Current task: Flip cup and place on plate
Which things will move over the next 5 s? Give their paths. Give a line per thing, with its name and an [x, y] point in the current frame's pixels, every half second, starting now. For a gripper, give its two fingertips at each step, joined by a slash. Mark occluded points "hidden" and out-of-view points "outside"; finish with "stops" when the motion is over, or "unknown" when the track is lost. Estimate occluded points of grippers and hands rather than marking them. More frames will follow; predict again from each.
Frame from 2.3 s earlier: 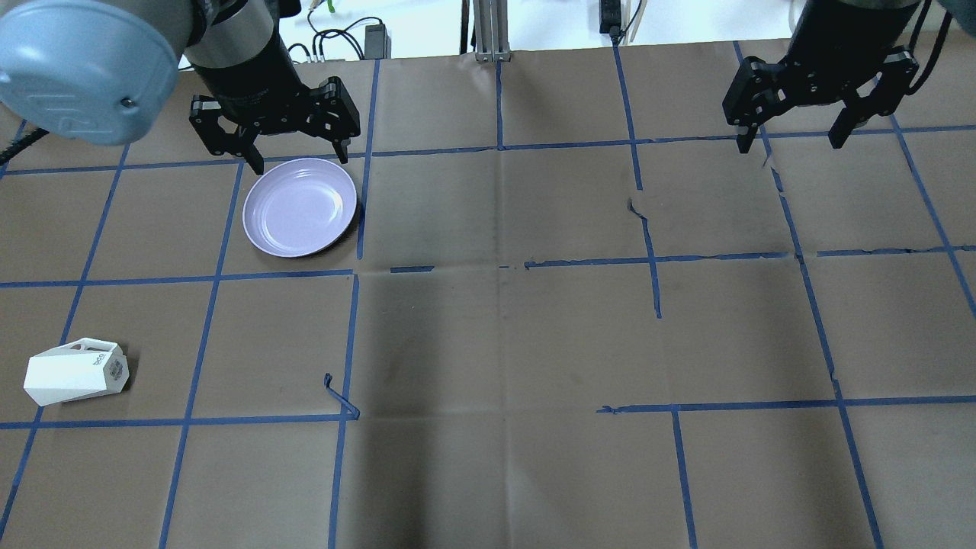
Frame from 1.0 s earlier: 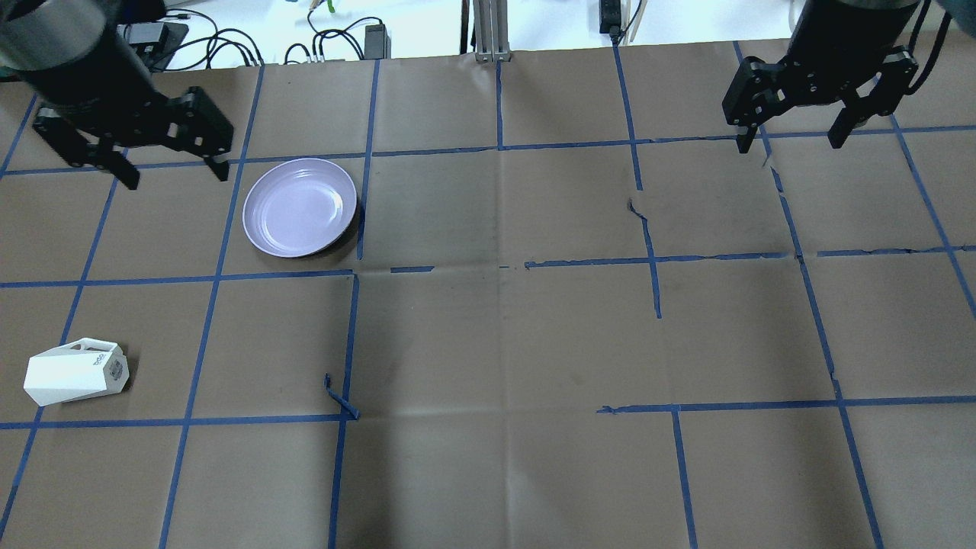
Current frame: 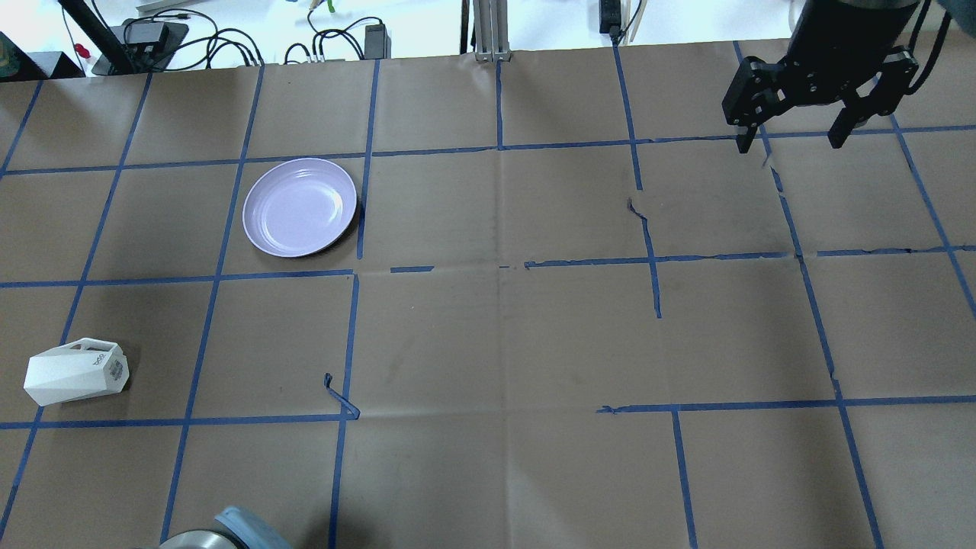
white faceted cup: [76, 372] [76, 372] [76, 372] [76, 372] [76, 372] [76, 372] [74, 371] [44, 356] [13, 341] [7, 289] [51, 221]
robot's left gripper: outside outside outside outside [36, 377]/[15, 370] [59, 376]/[31, 367] [54, 372]/[44, 369] [32, 363]/[31, 362] outside outside [22, 197]/[23, 196]

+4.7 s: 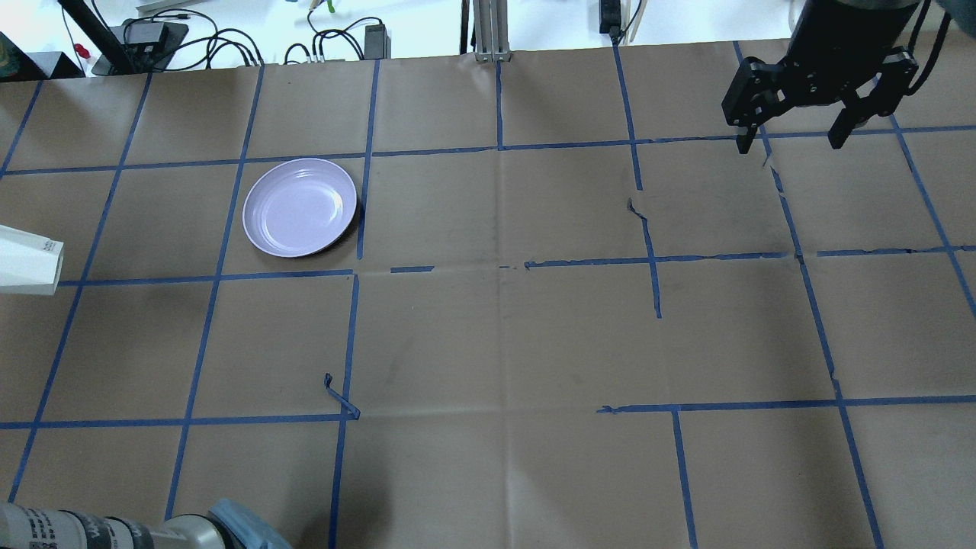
white faceted cup: [11, 259] [80, 192] [172, 140] [231, 125] [255, 140] [277, 180] [283, 189] stops
robot's left gripper: outside [77, 164]/[79, 163] [207, 115]/[210, 115] [259, 114]/[262, 115] [290, 144]/[292, 144] [300, 181]/[302, 181] [298, 184]/[305, 186] [259, 163]/[301, 172] [220, 154]/[290, 161] [266, 161]/[340, 163] [264, 165]/[340, 166]

